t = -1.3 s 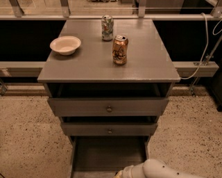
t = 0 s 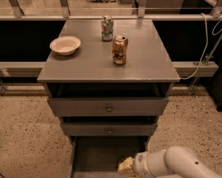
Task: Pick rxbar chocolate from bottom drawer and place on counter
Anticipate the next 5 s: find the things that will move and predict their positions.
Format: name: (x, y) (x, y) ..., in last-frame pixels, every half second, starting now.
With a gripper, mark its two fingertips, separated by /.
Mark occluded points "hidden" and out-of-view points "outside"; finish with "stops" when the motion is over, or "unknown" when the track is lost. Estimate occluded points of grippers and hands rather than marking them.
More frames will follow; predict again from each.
black rxbar chocolate bar: (125, 162) (127, 160) (128, 159) stops
robot gripper: (119, 166)/(118, 171) (127, 160)/(129, 168) (135, 154)/(139, 165) (147, 144)/(155, 167) (158, 137)/(166, 175) (162, 134)/(168, 176) (161, 135)/(160, 175) (159, 136)/(154, 173) (150, 130)/(147, 168) (142, 136)/(142, 172) (138, 140)/(139, 176)

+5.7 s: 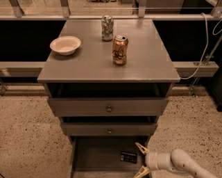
robot gripper: (136, 143)/(134, 177) (132, 143)/(128, 175) (134, 141)/(130, 173) (136, 143)/(130, 173) (134, 143)/(129, 173) (134, 143)/(130, 172) (136, 144)/(131, 172) (130, 143)/(128, 172) (128, 143)/(127, 172) (128, 142)/(127, 171) (128, 142)/(128, 170)

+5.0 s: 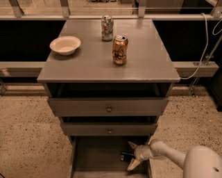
robot gripper: (128, 142)/(128, 170) (130, 142)/(128, 170) (129, 144)/(127, 170) (128, 147)/(127, 168) (128, 151)/(127, 165) (128, 152)/(127, 162) (129, 150)/(127, 164) (128, 151)/(127, 161) stops

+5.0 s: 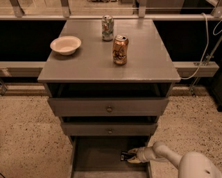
robot gripper: (128, 152)/(127, 160) (128, 152)/(127, 160) (128, 152)/(127, 160) (128, 152)/(127, 160) (128, 152)/(127, 160) (128, 152)/(127, 160) (128, 152)/(127, 160) (130, 146)/(129, 168) (131, 144)/(130, 171) stops

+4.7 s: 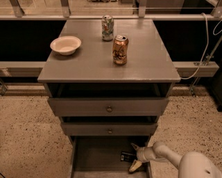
robot gripper: (131, 144)/(130, 171) (131, 144)/(130, 171) (130, 146)/(129, 168) (129, 149)/(128, 164) (128, 152)/(127, 160) stops

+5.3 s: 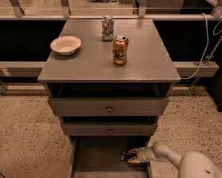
robot gripper: (128, 152)/(127, 160) (128, 152)/(127, 160) (128, 152)/(127, 160) (129, 151)/(127, 161) (130, 145)/(129, 169) (131, 144)/(130, 171) (131, 144)/(130, 171) (131, 144)/(129, 171) (131, 144)/(129, 171) (131, 144)/(129, 170) (130, 146)/(128, 168)

